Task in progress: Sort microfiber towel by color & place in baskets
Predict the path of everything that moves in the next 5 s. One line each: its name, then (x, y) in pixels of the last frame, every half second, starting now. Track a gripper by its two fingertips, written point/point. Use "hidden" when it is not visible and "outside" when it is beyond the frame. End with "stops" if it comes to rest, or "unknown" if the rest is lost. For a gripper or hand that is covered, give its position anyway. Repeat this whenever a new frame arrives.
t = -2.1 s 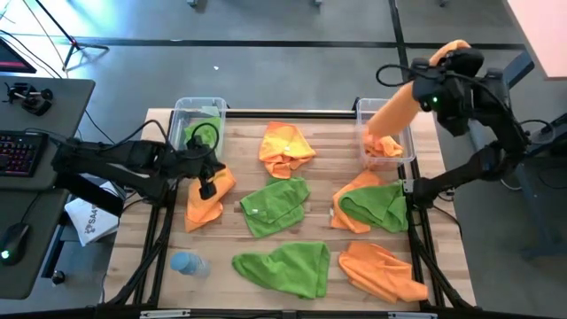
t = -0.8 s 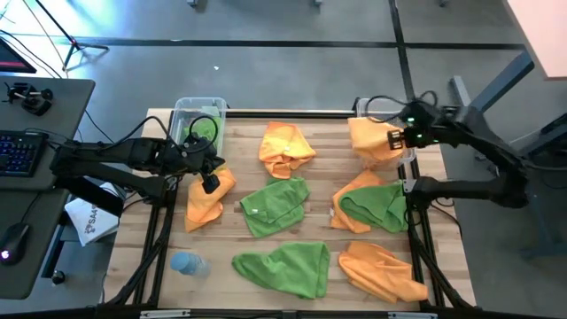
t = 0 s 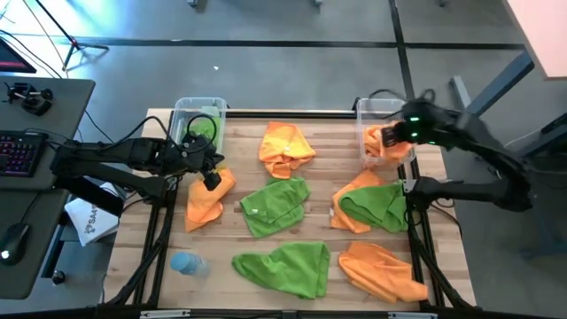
robot's left gripper: (224, 157)/(224, 157) (224, 159)/(224, 159) (224, 159)/(224, 159) (224, 159)/(224, 159) (224, 159)/(224, 159) (227, 161)/(227, 161) (229, 168)/(229, 168) stops
robot's right gripper: (393, 129)/(393, 129) (387, 136)/(387, 136) (379, 141)/(379, 141) (375, 130)/(378, 129) (389, 127)/(398, 125) (395, 149)/(396, 149) (386, 129)/(386, 129) (381, 137)/(381, 137) (378, 139)/(378, 138) (382, 128)/(387, 122) (376, 141)/(376, 141)

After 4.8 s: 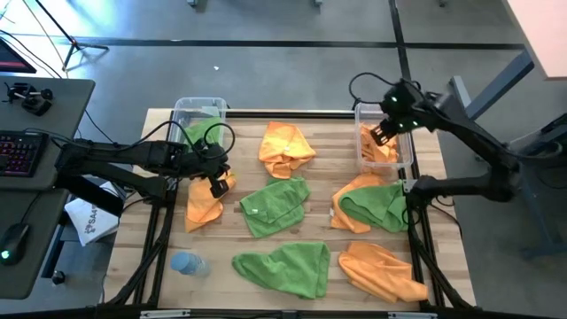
green towel: (275, 206) (275, 206) (275, 206) (275, 206) (275, 206) (275, 206) (277, 205) (268, 193) (259, 182) (228, 146) (196, 118)
robot's left gripper: (229, 167)/(229, 167) (224, 166)/(224, 166) (222, 171)/(222, 171) (244, 200)/(244, 200) (263, 218)/(263, 219) (265, 213)/(265, 219) (266, 215)/(266, 215) (268, 204)/(268, 204) (248, 167)/(248, 167) (212, 127)/(212, 127) (175, 96)/(175, 96)
robot's right gripper: (381, 129)/(385, 127) (349, 162)/(349, 162) (342, 203)/(342, 203) (348, 212)/(348, 212) (350, 212)/(350, 212) (348, 208)/(348, 208) (348, 208)/(348, 208) (347, 206)/(347, 206) (342, 215)/(342, 215) stops

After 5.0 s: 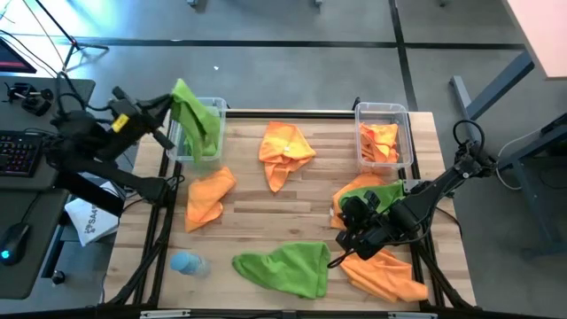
green towel: (196, 118) (185, 116) (179, 113) (201, 127) (203, 128) (194, 118) (199, 122) (202, 126) (203, 133) (202, 137) (202, 138)
robot's left gripper: (175, 96)/(175, 96) (163, 92)/(163, 92) (155, 87)/(155, 87) (194, 105)/(194, 105) (194, 102)/(194, 102) (169, 80)/(169, 80) (178, 92)/(178, 92) (196, 124)/(196, 124) (204, 127)/(204, 127) (205, 133)/(205, 133) (209, 136)/(210, 137)
robot's right gripper: (338, 216)/(338, 216) (337, 214)/(337, 214) (337, 212)/(337, 212) (336, 211)/(336, 211) (335, 212)/(335, 212) (335, 212)/(335, 212) (335, 212)/(335, 212) (334, 211)/(334, 211) (332, 206)/(332, 206) (329, 207)/(329, 207) (328, 199)/(328, 199)

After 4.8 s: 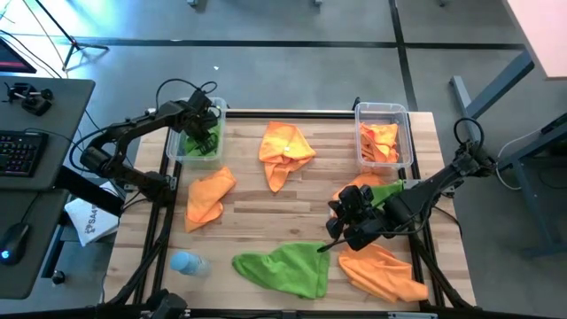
large orange towel: (379, 272) (379, 272) (379, 272) (379, 272) (379, 272) (379, 272) (379, 272) (379, 273) (372, 266) (355, 249) (337, 231)
robot's left gripper: (207, 138)/(207, 139) (209, 136)/(211, 140) (198, 132)/(201, 136) (209, 138)/(212, 142) (234, 155)/(234, 155) (247, 180)/(247, 180) (251, 196)/(251, 196) stops
robot's right gripper: (329, 203)/(329, 203) (328, 195)/(328, 195) (328, 194)/(328, 194) (327, 192)/(327, 192) (327, 190)/(327, 190) (329, 198)/(329, 198) (346, 227)/(346, 226) (354, 240)/(356, 234) (356, 249)/(356, 241) (352, 250)/(352, 250) (345, 220)/(345, 220)

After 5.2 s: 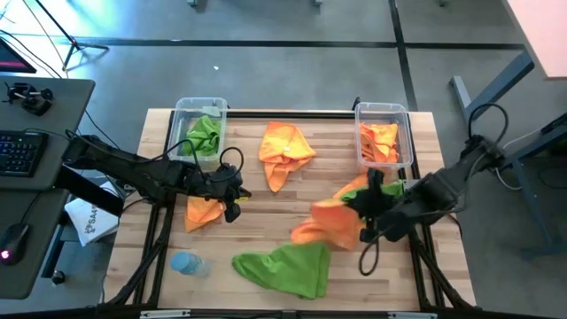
large orange towel: (330, 224) (348, 181) (372, 137) (400, 109) (391, 121) (387, 142) (384, 144) stops
robot's left gripper: (251, 196)/(251, 196) (251, 196)/(251, 196) (249, 194)/(249, 194) (245, 186)/(245, 186) (246, 183)/(246, 183) (246, 186)/(246, 186) stops
robot's right gripper: (344, 204)/(344, 204) (363, 144)/(363, 144) (399, 84)/(399, 84) (445, 55)/(445, 55) (432, 58)/(432, 58) (395, 109)/(395, 109) (383, 139)/(383, 139) (381, 142)/(381, 142) (380, 138)/(380, 138) (381, 143)/(381, 143) (380, 131)/(385, 127)

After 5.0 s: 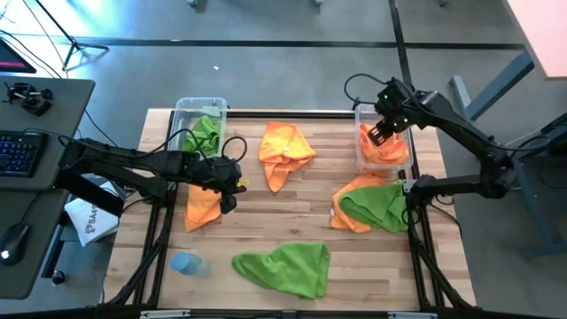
folded orange towel: (207, 198) (207, 198) (207, 198) (207, 198) (207, 198) (207, 198) (215, 200) (235, 202) (241, 184) (247, 166) (264, 167)
robot's left gripper: (246, 190)/(246, 190) (245, 192)/(245, 192) (243, 192)/(243, 193) (233, 192)/(236, 194) (221, 202)/(224, 204) (217, 208)/(221, 209) (221, 211)/(223, 212) (235, 208)/(235, 208) (236, 162)/(236, 162) (234, 116)/(234, 116) (271, 139)/(271, 140)
robot's right gripper: (380, 131)/(385, 127) (383, 134)/(389, 131) (357, 146)/(358, 145) (345, 157)/(345, 157) (344, 156)/(344, 156) (344, 156)/(344, 156) (344, 156)/(344, 156) (344, 156)/(344, 156) (340, 156)/(340, 156) (319, 152)/(320, 151) (273, 158)/(280, 146)

